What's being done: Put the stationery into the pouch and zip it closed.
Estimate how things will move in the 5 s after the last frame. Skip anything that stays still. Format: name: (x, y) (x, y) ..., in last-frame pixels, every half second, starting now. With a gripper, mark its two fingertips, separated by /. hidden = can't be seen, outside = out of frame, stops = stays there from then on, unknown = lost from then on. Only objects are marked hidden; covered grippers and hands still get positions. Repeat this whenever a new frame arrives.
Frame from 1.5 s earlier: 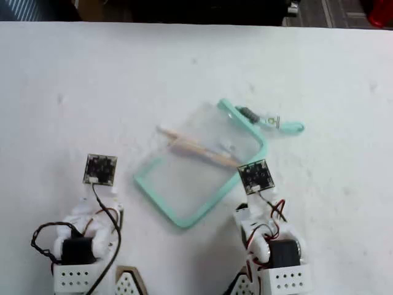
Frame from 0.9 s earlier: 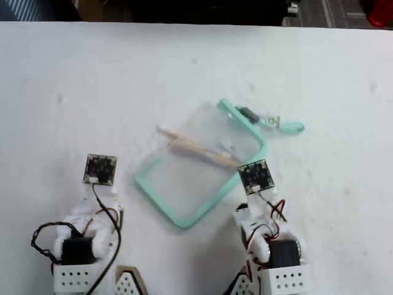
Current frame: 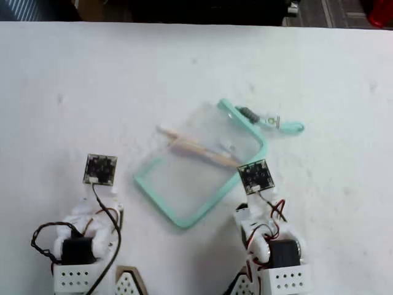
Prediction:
left gripper: (102, 192)/(106, 192) (102, 192)/(106, 192) (102, 192)/(106, 192) (102, 192)/(106, 192) (102, 192)/(106, 192) (107, 166)/(111, 168) (107, 151)/(111, 153) (125, 134)/(128, 136) (133, 128)/(135, 130) (137, 142)/(142, 145) (133, 155)/(143, 158)
right gripper: (247, 195)/(251, 194) (247, 195)/(251, 194) (247, 195)/(251, 194) (247, 195)/(251, 194) (247, 195)/(251, 194) (248, 174)/(252, 173) (241, 162)/(245, 161) (238, 164)/(242, 163) (239, 168)/(243, 166) (240, 170)/(243, 168) (244, 168)/(248, 166)

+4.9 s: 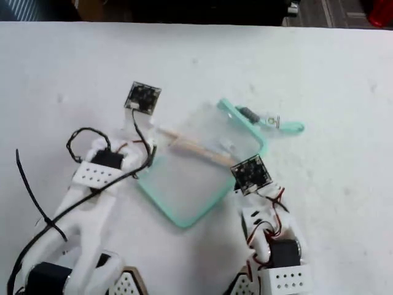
translucent zip pouch with teal trim: (200, 163) (200, 163) (200, 163) (200, 163) (200, 163) (200, 163) (198, 165) (198, 165) (196, 152) (187, 150) (177, 156)
left gripper: (133, 156)/(141, 159) (132, 152)/(150, 155) (130, 148)/(158, 151) (130, 146)/(163, 146) (131, 145)/(164, 139) (131, 145)/(164, 135) (131, 145)/(164, 135) (131, 145)/(164, 135) (131, 145)/(166, 140) (123, 141)/(157, 143) (113, 143)/(147, 152)
right gripper: (243, 172)/(247, 170) (247, 150)/(253, 147) (251, 129)/(260, 123) (257, 106)/(270, 99) (251, 112)/(265, 102) (247, 118)/(262, 106) (247, 122)/(259, 111) (247, 109)/(253, 103) (235, 79)/(241, 73) (210, 83)/(217, 78) (188, 103)/(194, 96)

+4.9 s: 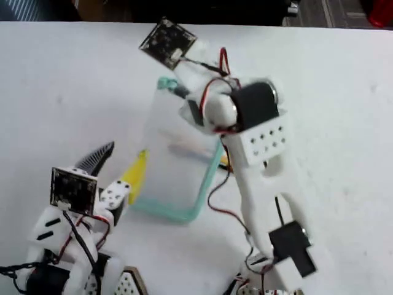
translucent zip pouch with teal trim: (178, 154) (173, 167) (170, 179) (174, 189) (178, 195) (172, 183) (171, 161) (168, 147) (168, 150) stops
left gripper: (114, 142)/(147, 150) (111, 149)/(149, 161) (113, 158)/(156, 177) (139, 175)/(176, 210) (159, 197)/(188, 239) (155, 176)/(177, 197) (156, 152)/(170, 157) (155, 139)/(170, 141) (154, 144)/(181, 156) (153, 148)/(186, 165) (151, 147)/(172, 155)
right gripper: (187, 95)/(193, 88) (188, 135)/(194, 126) (191, 168)/(196, 158) (198, 171)/(204, 159) (204, 160)/(210, 147) (191, 155)/(196, 143) (185, 134)/(191, 124) (183, 120)/(190, 112) (182, 119)/(190, 111) stops

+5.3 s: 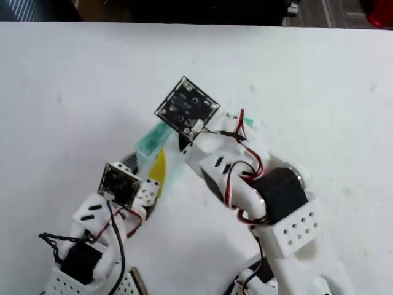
translucent zip pouch with teal trim: (166, 149) (172, 151) (168, 149) (168, 147) (169, 146) (170, 145) (141, 140) (132, 138) (135, 139) (139, 140) (138, 140)
left gripper: (150, 146)/(163, 149) (161, 152)/(172, 158) (158, 151)/(168, 157) (158, 152)/(168, 158) (158, 152)/(169, 158) (157, 152)/(167, 159) (123, 144)/(135, 145) (114, 141)/(128, 141) (119, 142)/(132, 142) (125, 142)/(137, 144) (124, 142)/(136, 144)
right gripper: (182, 116)/(189, 108) (182, 113)/(189, 105) (179, 105)/(186, 97) (204, 93)/(212, 85) (222, 81)/(230, 74) (234, 73)/(242, 67) (220, 114)/(257, 83) (221, 125)/(263, 93) (217, 131)/(254, 104) (211, 139)/(242, 117) (206, 151)/(232, 131)

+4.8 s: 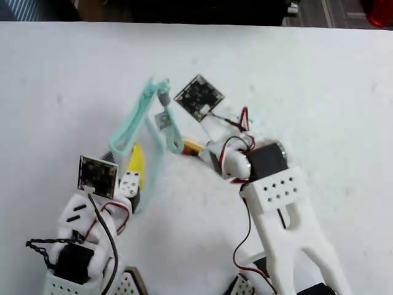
translucent zip pouch with teal trim: (139, 140) (137, 139) (125, 136) (112, 134) (108, 133) (108, 133) (108, 132) (128, 139) (147, 146) (147, 146) (155, 144)
brown and black pen: (206, 159) (206, 159) (206, 159) (206, 159) (204, 156) (201, 166) (201, 166) (208, 163) (215, 159) (215, 159) (220, 157)
pale pink pen: (194, 142) (194, 142) (194, 142) (194, 142) (195, 140) (196, 142) (198, 142) (201, 141) (204, 140) (204, 140) (209, 142)
left gripper: (125, 142)/(137, 144) (122, 142)/(135, 143) (108, 140)/(122, 140) (93, 139)/(106, 138) (88, 140)/(102, 138) (88, 140)/(102, 138) (88, 138)/(102, 136) (111, 142)/(124, 143) (134, 146)/(146, 149) (134, 146)/(147, 149) (134, 146)/(164, 154)
right gripper: (207, 147)/(235, 126) (205, 157)/(228, 138) (204, 164)/(224, 145) (204, 165)/(223, 148) (202, 161)/(219, 147) (196, 168)/(212, 155) (199, 168)/(212, 156) (207, 167)/(220, 156) (215, 165)/(227, 155) (215, 165)/(227, 155) (219, 162)/(231, 152)

